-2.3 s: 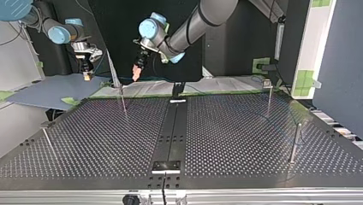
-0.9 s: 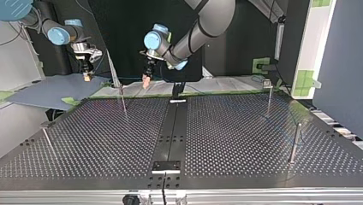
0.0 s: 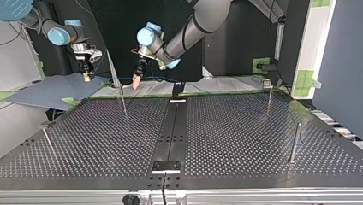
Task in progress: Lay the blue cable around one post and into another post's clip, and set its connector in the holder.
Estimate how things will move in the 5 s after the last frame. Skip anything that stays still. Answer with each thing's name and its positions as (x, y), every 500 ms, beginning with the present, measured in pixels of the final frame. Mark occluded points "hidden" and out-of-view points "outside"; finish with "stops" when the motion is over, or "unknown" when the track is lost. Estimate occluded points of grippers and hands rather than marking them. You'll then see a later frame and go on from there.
blue cable with connector: (216, 99) (216, 100) (215, 100) (214, 100) (213, 101) (212, 102) (211, 103) stops
robot's left gripper: (136, 80) (138, 82) (137, 82) (141, 80) (143, 83) (144, 87) (146, 89) (147, 92) (147, 92) (142, 88) (141, 85)
robot's right gripper: (90, 78) (90, 78) (88, 79) (87, 82) (86, 83) (85, 85) (84, 87) stops

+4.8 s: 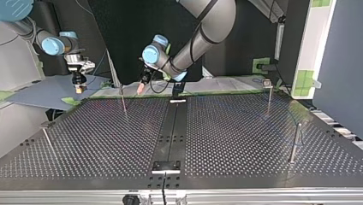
blue cable with connector: (209, 105) (209, 105) (209, 105) (209, 105) (209, 105) (206, 105) (204, 105) stops
robot's left gripper: (142, 86) (141, 80) (139, 79) (140, 80) (141, 81) (139, 80) (139, 80) (143, 82) (148, 85) (160, 81) (170, 76)
robot's right gripper: (82, 90) (82, 89) (82, 89) (83, 89) (83, 89) (74, 90) (63, 94) (65, 92) (68, 91) stops

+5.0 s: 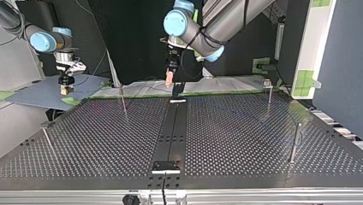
robot's left gripper: (170, 76) (194, 77) (210, 91) (237, 100) (266, 106) (289, 112) (293, 118) (295, 123) (294, 128) (299, 128) (294, 127)

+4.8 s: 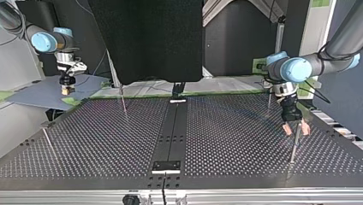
blue cable with connector: (201, 105) (199, 106) (196, 106) (193, 107) (189, 108) (186, 108) (185, 108) stops
robot's right gripper: (69, 91) (58, 95) (60, 101) (55, 104) (49, 103) (42, 109) (38, 114) (45, 116) (44, 118) (46, 118) (49, 120)

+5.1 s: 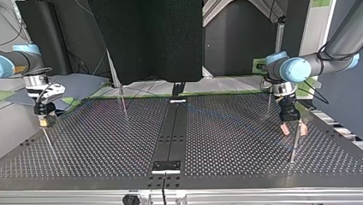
robot's left gripper: (292, 128) (292, 127) (292, 127) (291, 127) (291, 127) (291, 127) (287, 126) (284, 122) (287, 117) (293, 108) (323, 122)

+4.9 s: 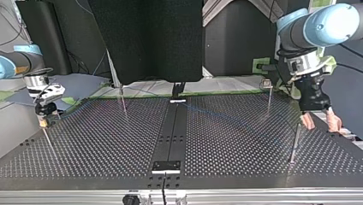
robot's left gripper: (318, 119) (317, 135) (318, 146) (328, 160) (327, 160) (309, 135) (304, 122) (303, 117) (303, 117) (289, 116) (254, 105)

